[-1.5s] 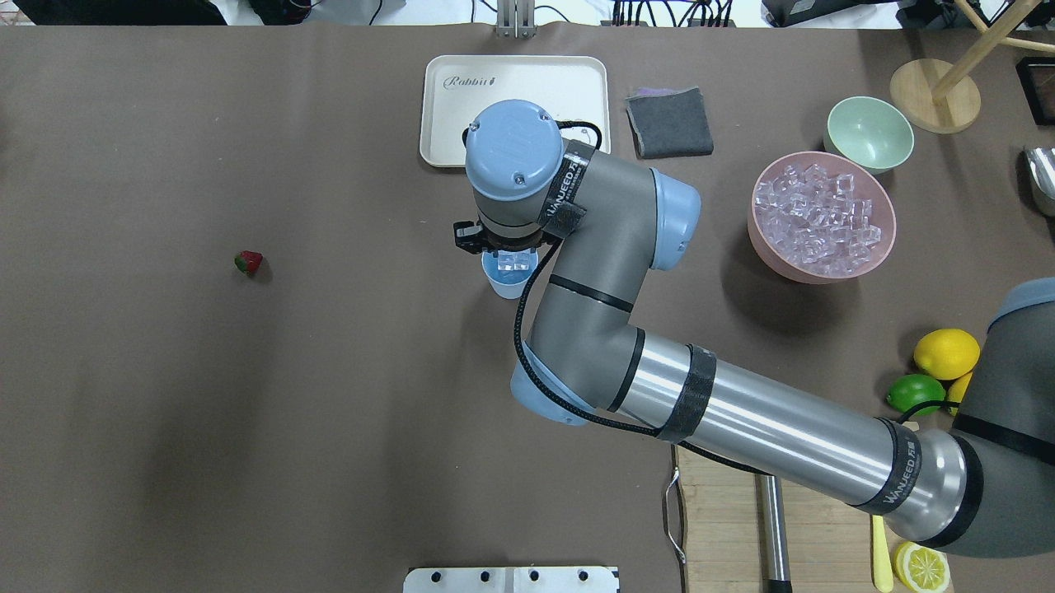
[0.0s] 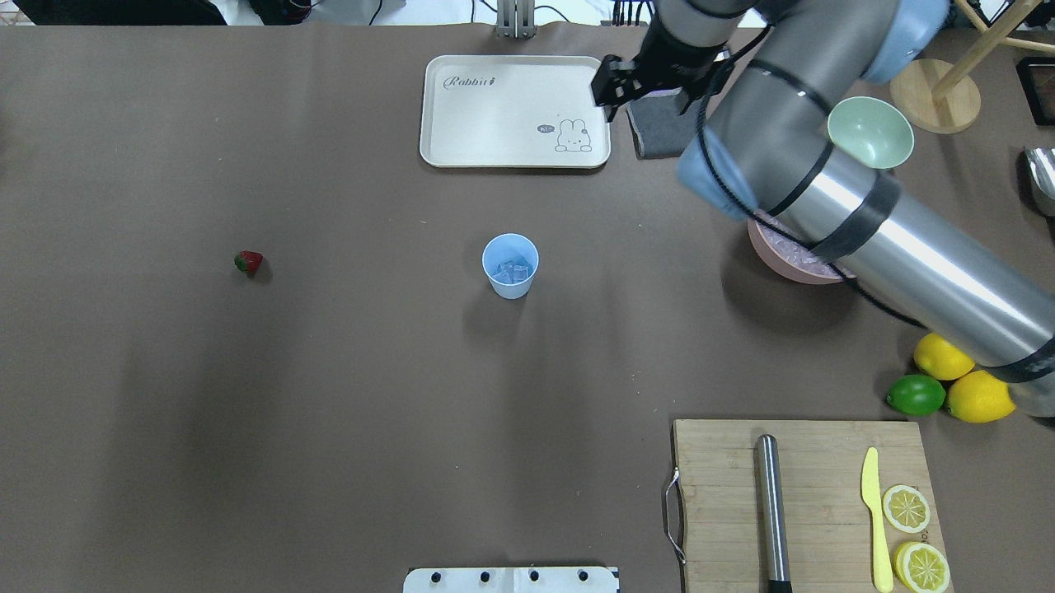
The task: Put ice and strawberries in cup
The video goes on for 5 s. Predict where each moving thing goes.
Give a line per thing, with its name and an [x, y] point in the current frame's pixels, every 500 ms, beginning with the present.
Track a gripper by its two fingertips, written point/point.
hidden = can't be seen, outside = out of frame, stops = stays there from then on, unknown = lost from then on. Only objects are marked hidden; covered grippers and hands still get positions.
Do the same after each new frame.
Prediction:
left gripper: outside outside outside [60, 147]/[89, 157] [163, 191]/[191, 203] [198, 226]/[225, 237] [218, 245]/[244, 256] [230, 252]/[256, 264] [237, 258]/[259, 268] [240, 255]/[258, 263] [273, 246]/[292, 254]

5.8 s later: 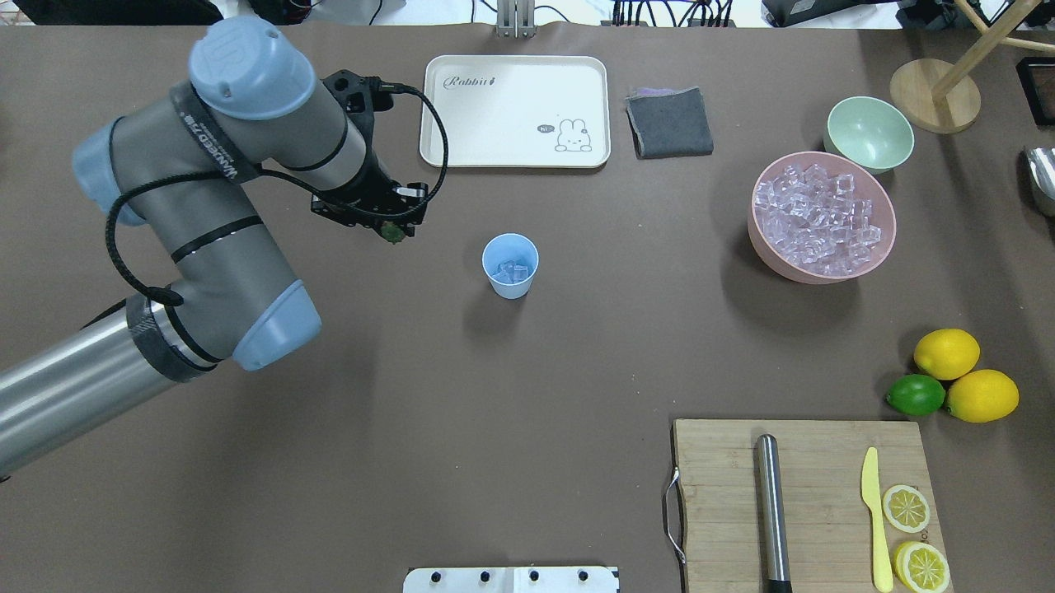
red strawberry: [392, 231] [479, 247] [512, 241] [510, 251] [508, 260] stops
left gripper: [382, 227]/[404, 234] [467, 245]/[490, 249] [501, 241]/[524, 241] [497, 249]/[524, 249] [493, 257]/[523, 257] [443, 243]/[474, 244] [318, 195]/[347, 198] [192, 146]/[221, 152] outside outside outside

